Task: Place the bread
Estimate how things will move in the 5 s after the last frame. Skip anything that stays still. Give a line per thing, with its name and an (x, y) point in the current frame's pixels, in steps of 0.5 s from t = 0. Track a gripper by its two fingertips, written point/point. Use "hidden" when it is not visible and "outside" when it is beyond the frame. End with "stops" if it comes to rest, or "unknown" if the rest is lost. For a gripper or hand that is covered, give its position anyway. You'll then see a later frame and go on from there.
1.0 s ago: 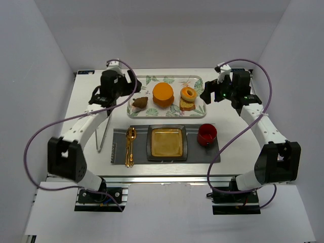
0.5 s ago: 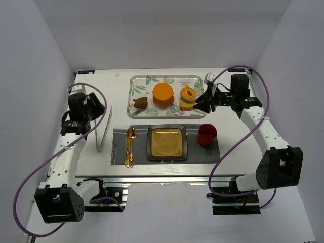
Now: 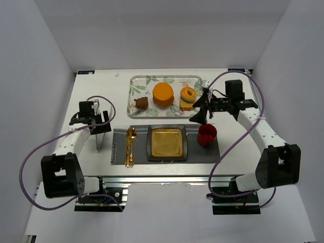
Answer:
metal tongs: (102, 128) (104, 127) (102, 127) (117, 100) (137, 91) (143, 95) (144, 100) (145, 94) (144, 121) (144, 137) (144, 127)
large round orange bread: (163, 95) (163, 95) (163, 95) (163, 95) (163, 95) (163, 95) (163, 95) (159, 86) (165, 113) (170, 132) (169, 135)
robot's left gripper: (94, 132)/(109, 130) (97, 136)/(110, 135) (101, 133)/(103, 133) (114, 100)/(120, 98) (137, 97)/(142, 95) (140, 101)/(145, 99) (143, 107)/(146, 106) (146, 100)/(146, 100) (143, 125)/(143, 124) (143, 145)/(144, 145) (139, 135)/(144, 134)
robot's right gripper: (189, 119)/(192, 106) (190, 118)/(194, 105) (191, 117)/(196, 104) (192, 115)/(197, 103) (193, 116)/(199, 103) stops

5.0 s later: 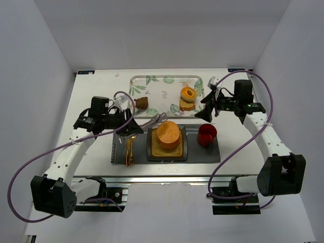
metal tongs: (144, 126) (152, 102) (162, 96) (166, 98) (166, 97) (168, 93) (157, 111) (146, 134) (142, 132) (135, 123) (109, 113)
ring-shaped bagel: (188, 94) (188, 94) (188, 94) (189, 94) (190, 93) (192, 89) (184, 107) (175, 130) (172, 129) stops
robot's left gripper: (139, 133)/(144, 132) (148, 107)/(152, 105) (160, 100)/(164, 97) (164, 103)/(169, 101) (167, 101)/(169, 100) (167, 97)/(168, 96) (147, 119)/(149, 119) (143, 139)/(145, 138) (138, 138)/(142, 136) (134, 129)/(137, 128) (105, 116)/(107, 116)
robot's right gripper: (195, 114)/(201, 102) (196, 112)/(202, 100) (198, 111)/(206, 99) stops

